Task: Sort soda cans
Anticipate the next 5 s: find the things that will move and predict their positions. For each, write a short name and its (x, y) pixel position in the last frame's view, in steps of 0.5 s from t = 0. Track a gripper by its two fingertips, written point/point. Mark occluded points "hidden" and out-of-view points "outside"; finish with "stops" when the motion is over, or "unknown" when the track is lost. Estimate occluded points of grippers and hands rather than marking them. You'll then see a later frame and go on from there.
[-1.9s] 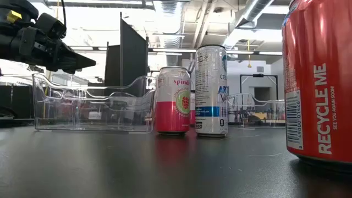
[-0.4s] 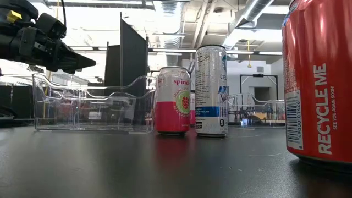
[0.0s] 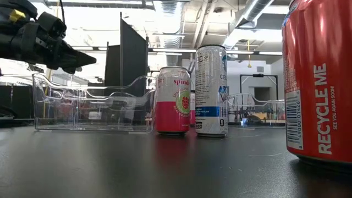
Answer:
tall white Celsius can: hidden hidden hidden hidden hidden hidden hidden hidden (268, 52) (237, 62) (227, 86)
robot's left gripper: (94, 66)/(94, 65) (95, 63)/(95, 62) (97, 53)/(97, 52) (98, 38)/(97, 37) (98, 39)/(97, 38) (98, 40)/(97, 39) (98, 40)/(97, 39) (98, 40)/(97, 40) (98, 40)/(97, 39) (98, 37)/(97, 36) (98, 45)/(97, 45)
robot's right gripper: outside outside outside (298, 33)/(297, 38) (313, 44)/(317, 54) (323, 64)/(331, 66) (315, 87)/(325, 88) (318, 93)/(324, 93) (276, 49)/(283, 55) (232, 59)/(239, 60) (222, 82)/(230, 82)

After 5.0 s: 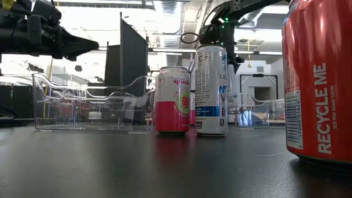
tall white Celsius can: (227, 86) (224, 97) (223, 101) (223, 103) stops
robot's right gripper: (222, 82)/(230, 82) (219, 93)/(228, 93) (218, 100)/(228, 100) (213, 98)/(227, 97) (211, 84)/(224, 84) (209, 60)/(218, 62) (195, 28)/(196, 38) outside/(194, 16) (205, 11)/(201, 28) (211, 32)/(206, 46) (214, 67)/(209, 75)

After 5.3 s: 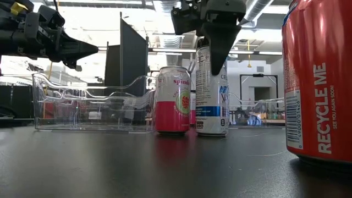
tall white Celsius can: (212, 91) (210, 91) (222, 71) (233, 52) (237, 53) (229, 79) (228, 85) (237, 86) (244, 86) (249, 87) (245, 95)
robot's right gripper: (216, 75)/(210, 82) (211, 78)/(207, 83) (222, 75)/(216, 80) (230, 33)/(228, 38) (237, 49)/(241, 49) (226, 77)/(231, 76) (221, 79)/(229, 78) (231, 79)/(239, 79) (239, 82)/(248, 80) (248, 78)/(258, 78) (237, 91)/(247, 91)

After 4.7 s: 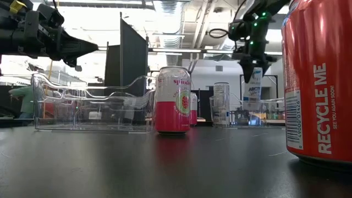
tall white Celsius can: (252, 89) (240, 100) (240, 100) (239, 101) (238, 103) stops
robot's right gripper: (246, 83)/(256, 82) (235, 93)/(244, 92) (234, 93)/(245, 93) (233, 94)/(244, 95) (231, 94)/(243, 95) (229, 94)/(242, 95) (228, 92)/(241, 93) (229, 86)/(242, 86) (228, 73)/(240, 73) (230, 44)/(240, 47) (223, 13)/(226, 23)

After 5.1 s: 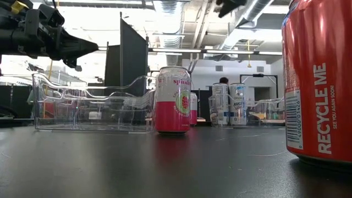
pink and white Spindrift can: (173, 101) (173, 101) (173, 101) (173, 98) (174, 83) (176, 68) (162, 69) (148, 71) (143, 80) (144, 94) (144, 99)
robot's right gripper: (216, 4)/(219, 17) (192, 37)/(193, 47) (174, 55)/(177, 67) (167, 76)/(172, 85) (171, 92)/(174, 97) (173, 55)/(175, 66) (150, 5)/(153, 21) (141, 53)/(146, 60) (140, 73)/(145, 78) (142, 92)/(148, 94) (141, 92)/(148, 95)

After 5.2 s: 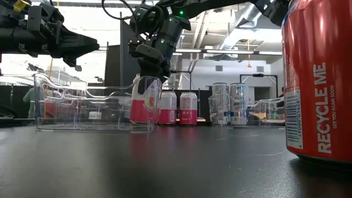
robot's right gripper: (140, 92)/(148, 95) (140, 91)/(148, 94) (145, 87)/(152, 89) (148, 63)/(154, 67) (169, 57)/(177, 58) (182, 73)/(188, 76) (186, 92)/(192, 94) (185, 97)/(191, 99) stops

